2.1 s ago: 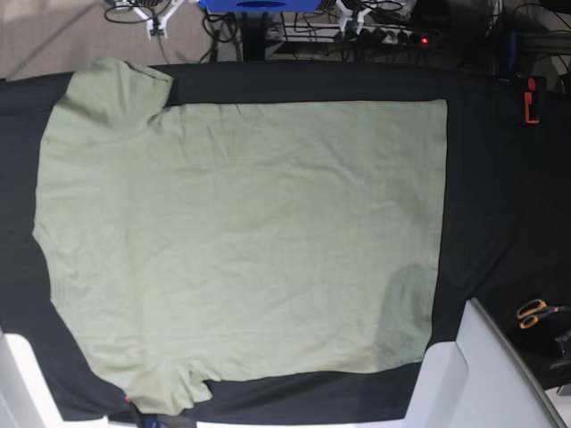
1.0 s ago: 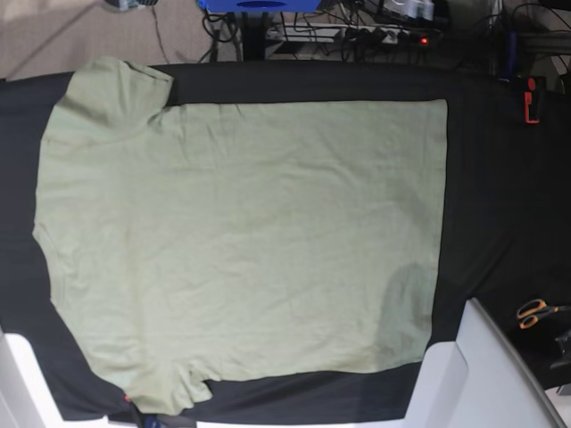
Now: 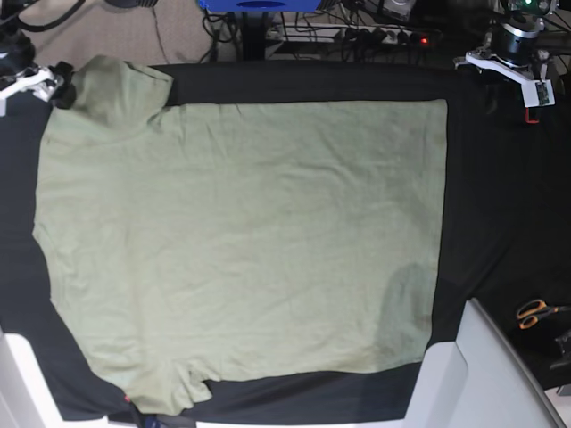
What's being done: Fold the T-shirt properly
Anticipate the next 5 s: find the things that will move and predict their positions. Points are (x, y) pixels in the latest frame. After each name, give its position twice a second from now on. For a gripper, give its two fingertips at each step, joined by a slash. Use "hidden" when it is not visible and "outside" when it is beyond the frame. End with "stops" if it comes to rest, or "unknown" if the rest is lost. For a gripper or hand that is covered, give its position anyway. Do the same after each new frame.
light green T-shirt: (232, 235) (232, 235) (232, 235) (232, 235) (232, 235) (231, 236) (230, 241) (231, 261) (232, 273) (233, 280) (234, 283)
robot's left gripper: (502, 107)/(486, 109) (476, 99)/(462, 102) (468, 101)/(455, 106) (457, 104)/(446, 110) (434, 117)/(423, 122) (424, 117)/(423, 117) (432, 154)/(431, 154) (441, 182)/(440, 183) (432, 208)/(431, 208) (433, 234)/(432, 234) (434, 245)/(434, 246)
robot's right gripper: (63, 110)/(33, 93) (83, 117)/(61, 107) (88, 105)/(86, 105) (87, 105)/(87, 105) (88, 105)/(87, 105) (88, 103)/(87, 103) (65, 152)/(65, 152) (58, 181)/(58, 181) (73, 223)/(72, 222) (78, 252)/(77, 251) (82, 267)/(81, 267)

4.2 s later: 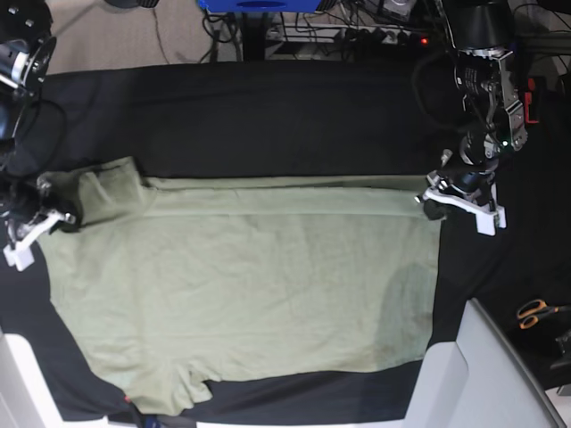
robot's left gripper: (432, 216)/(431, 217) (433, 238)/(433, 238) (430, 242)/(430, 243) (432, 249)/(432, 249) (451, 269)/(433, 280) (448, 203)/(426, 209) (447, 164)/(427, 171) (454, 155)/(435, 165) (450, 162)/(431, 171) stops
robot's right gripper: (74, 232)/(74, 232) (79, 257)/(79, 257) (82, 271)/(82, 271) (81, 280)/(81, 279) (72, 296)/(49, 279) (47, 215)/(27, 192) (70, 229)/(57, 203) (65, 245)/(59, 217) (39, 213)/(35, 183) (39, 234)/(37, 202) (53, 228)/(49, 210)

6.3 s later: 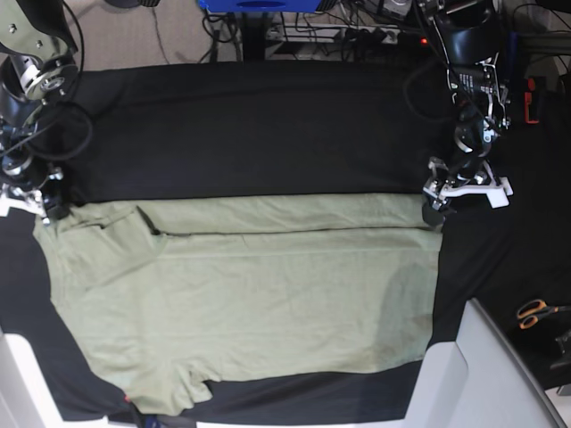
light green T-shirt: (236, 289) (236, 289) (238, 270) (244, 230) (247, 197) (247, 185) stops
robot's left gripper: (441, 194)/(428, 214) (424, 206)/(416, 217) (422, 188)/(421, 188) (435, 138)/(434, 138) (446, 112)/(445, 112) (449, 110)/(449, 111) (464, 100)/(445, 107) (565, 139)/(530, 161) (564, 134)/(528, 155) (563, 131)/(526, 153) (558, 129)/(522, 151)
robot's right gripper: (60, 213)/(60, 212) (59, 213)/(59, 212) (55, 200)/(55, 199) (43, 155)/(43, 154) (48, 118)/(47, 117) (50, 102)/(49, 101) (58, 107)/(39, 85) outside (58, 274)/(30, 260) (85, 265)/(57, 253) (76, 252)/(75, 251)

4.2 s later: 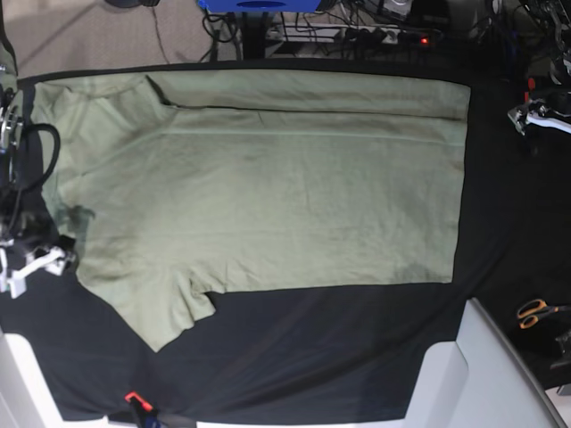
robot's left gripper: (564, 132)/(527, 153) (563, 131)/(526, 153) (558, 129)/(522, 151) (548, 133)/(510, 152) (548, 135)/(510, 154) (549, 135)/(511, 154) (550, 135)/(511, 154) (550, 169)/(513, 190) (479, 211)/(442, 230) (453, 212)/(435, 222) (450, 208)/(449, 209)
robot's right gripper: (70, 274)/(42, 260) (81, 258)/(66, 252) (83, 251)/(82, 251) (78, 227)/(77, 227) (85, 202)/(55, 198) (87, 230)/(62, 220) (100, 245)/(77, 234) (93, 236)/(93, 235) stops

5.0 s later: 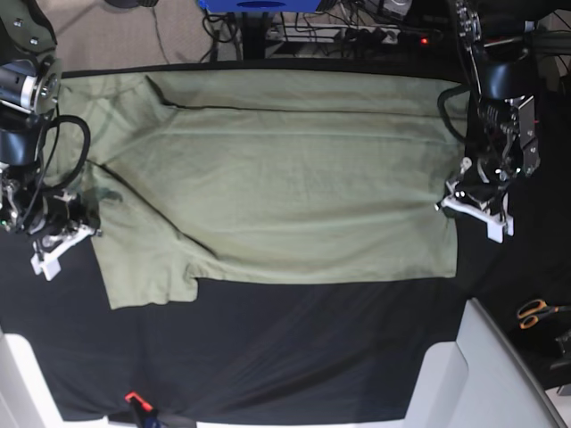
robot's left gripper: (450, 208)/(449, 209) (457, 182)/(456, 182) (523, 196)/(493, 212) (470, 231)/(447, 242) (487, 225)/(466, 237) (481, 228)/(460, 239) (464, 239)/(443, 251) (460, 240)/(459, 240) (464, 281)/(463, 282) (467, 292)/(466, 292) (466, 282)/(465, 283)
robot's right gripper: (94, 233)/(93, 233) (94, 233)/(93, 233) (94, 233)/(94, 232) (94, 233)/(94, 233) (94, 233)/(93, 232) (94, 233)/(93, 233) (93, 233)/(93, 233) (94, 233)/(93, 233) (81, 268)/(81, 268) (99, 299)/(99, 299) (103, 281)/(102, 281)

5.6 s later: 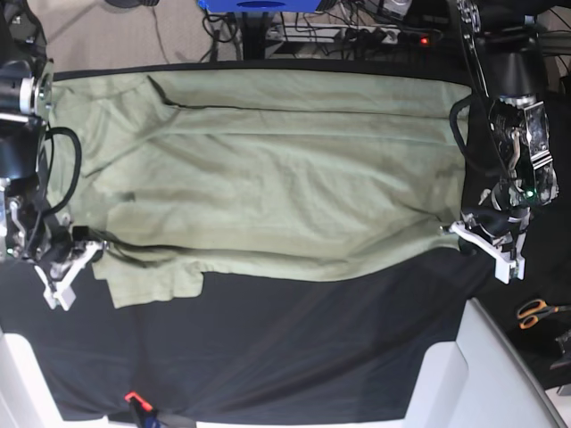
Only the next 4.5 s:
light green T-shirt: (247, 177) (243, 162) (240, 150) (240, 145) (241, 140) stops
robot's left gripper: (465, 251)/(464, 252) (454, 206)/(453, 206) (467, 198)/(466, 198) (483, 188)/(482, 188) (481, 175)/(480, 175) (462, 146)/(461, 146) (465, 149)/(464, 149) (478, 149)/(449, 143) (535, 156)/(493, 164) (557, 146)/(516, 156)
robot's right gripper: (99, 260)/(99, 260) (88, 229)/(88, 229) (72, 216)/(71, 216) (54, 206)/(54, 206) (64, 180)/(64, 180) (66, 168)/(66, 168) (65, 168)/(64, 168) (57, 173)/(29, 172) (77, 256)/(47, 258) (115, 244)/(89, 242)

